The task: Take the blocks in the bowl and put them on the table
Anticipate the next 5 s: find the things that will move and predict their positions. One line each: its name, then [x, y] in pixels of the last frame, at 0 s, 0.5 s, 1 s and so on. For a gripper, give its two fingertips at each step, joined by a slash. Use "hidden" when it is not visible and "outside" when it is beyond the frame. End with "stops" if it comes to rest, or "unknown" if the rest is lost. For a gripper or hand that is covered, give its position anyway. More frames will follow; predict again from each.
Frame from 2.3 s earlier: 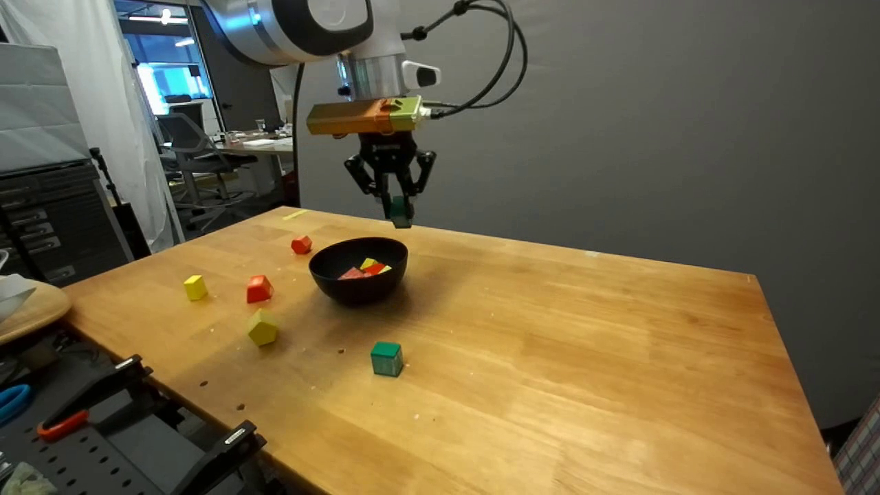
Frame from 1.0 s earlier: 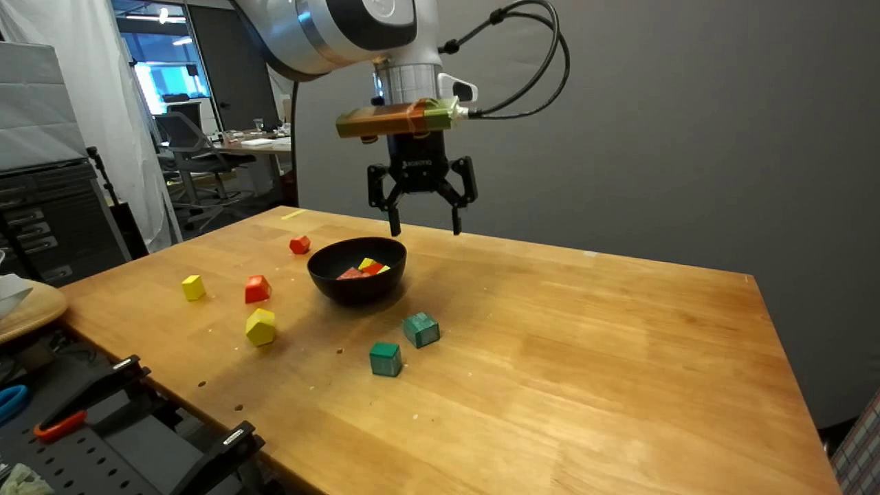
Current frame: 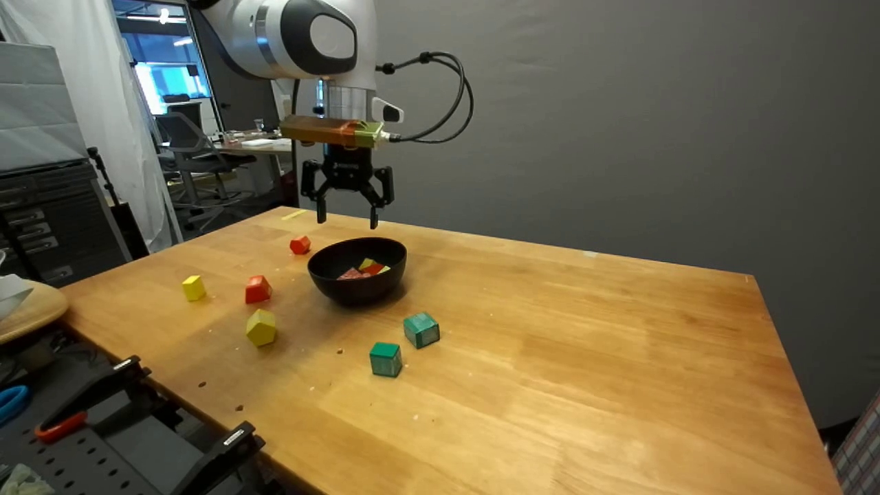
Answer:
red triangular block: [352, 278] [352, 278] [352, 278] [350, 278] [346, 276] [363, 235] [391, 235] [425, 257] [459, 278] stops
gripper: [373, 229]/[324, 224] [372, 248]/[325, 241] [378, 270]/[335, 263] [380, 289]/[341, 283] [361, 297]/[339, 294] [374, 261]/[352, 260] [415, 201]/[391, 203] [449, 234]/[424, 236] [470, 251]/[432, 254] [454, 208]/[406, 214] [420, 180]/[372, 187]

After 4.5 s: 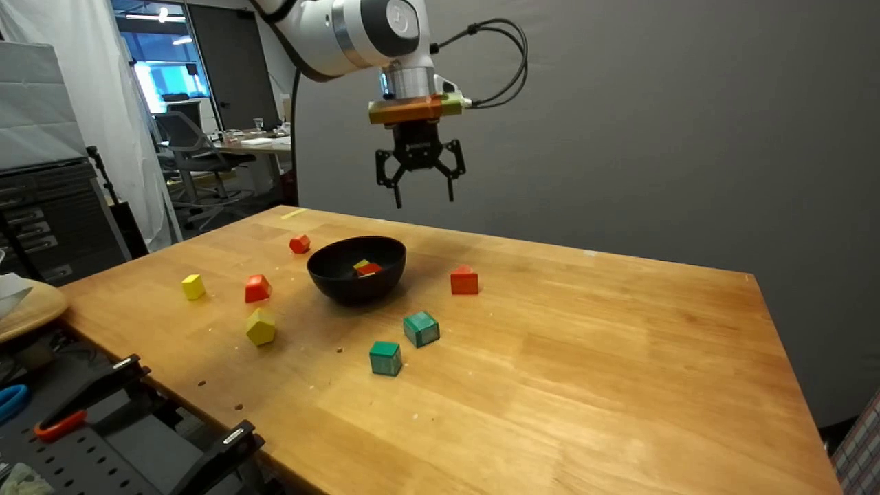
red rectangular block: [369, 272] [369, 272] [369, 272] [369, 272] [369, 272] [369, 272] [363, 272] [366, 215] [379, 206] [394, 230] [405, 243]
gripper: [451, 203]/[403, 210] [421, 179]/[373, 187] [411, 202]/[367, 213] [398, 227]/[353, 235] [386, 261]/[340, 268] [385, 271]/[339, 277] [376, 284]/[348, 289] [379, 230]/[358, 235] [391, 192]/[373, 200] [405, 233]/[388, 239] [419, 216]/[387, 225]

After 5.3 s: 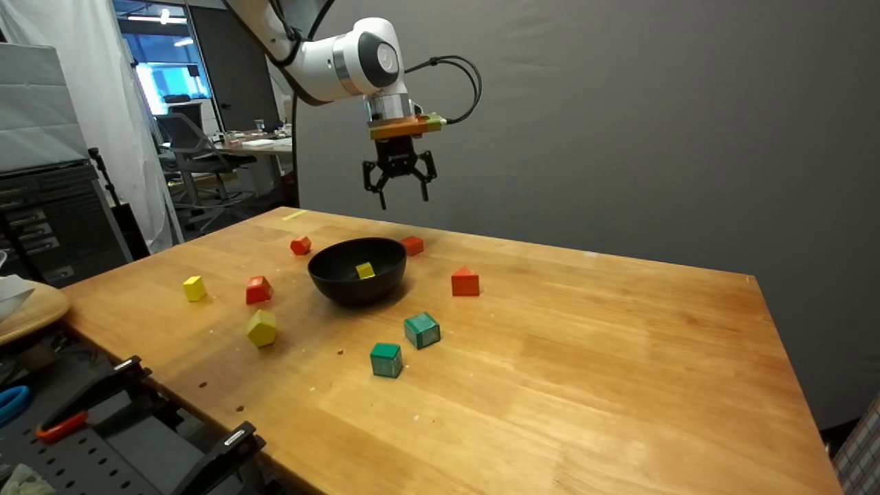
small red cube: hidden hidden hidden hidden hidden hidden hidden [420, 221] [448, 252] [454, 256] [455, 256]
gripper: [425, 201]/[386, 209] [404, 220]/[358, 221] [382, 248]/[336, 243] [376, 294]/[332, 283] [370, 304]/[337, 294] [374, 274]/[358, 273] [389, 230]/[374, 232] [433, 214]/[418, 218] [458, 251]/[443, 254] [473, 223]/[442, 231] [422, 198]/[378, 205]

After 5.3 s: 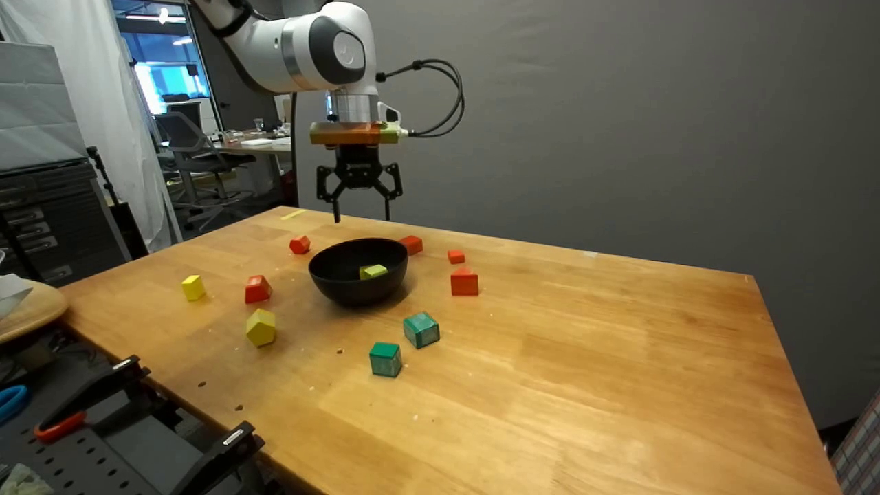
yellow rectangular block: [373, 272] [373, 272] [373, 272] [373, 272] [373, 272] [375, 259] [379, 238] [383, 216] [381, 221] [377, 232] [375, 239]
gripper: [387, 220]/[341, 223] [380, 231]/[333, 231] [372, 262]/[324, 254] [370, 264]/[324, 258] [385, 274]/[342, 268] [394, 279]/[359, 273] [393, 277]/[367, 273] [400, 226]/[372, 230] [374, 194]/[348, 202] [378, 227]/[353, 233] [390, 238]/[365, 243]

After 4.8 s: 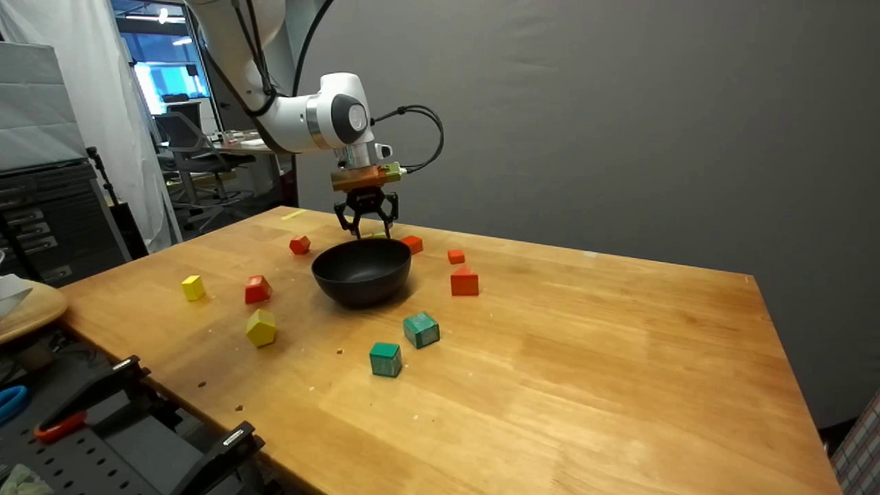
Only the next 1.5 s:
gripper: [387, 239]/[362, 244] [396, 226]/[360, 235] [385, 195]/[345, 205] [363, 208]/[311, 214]

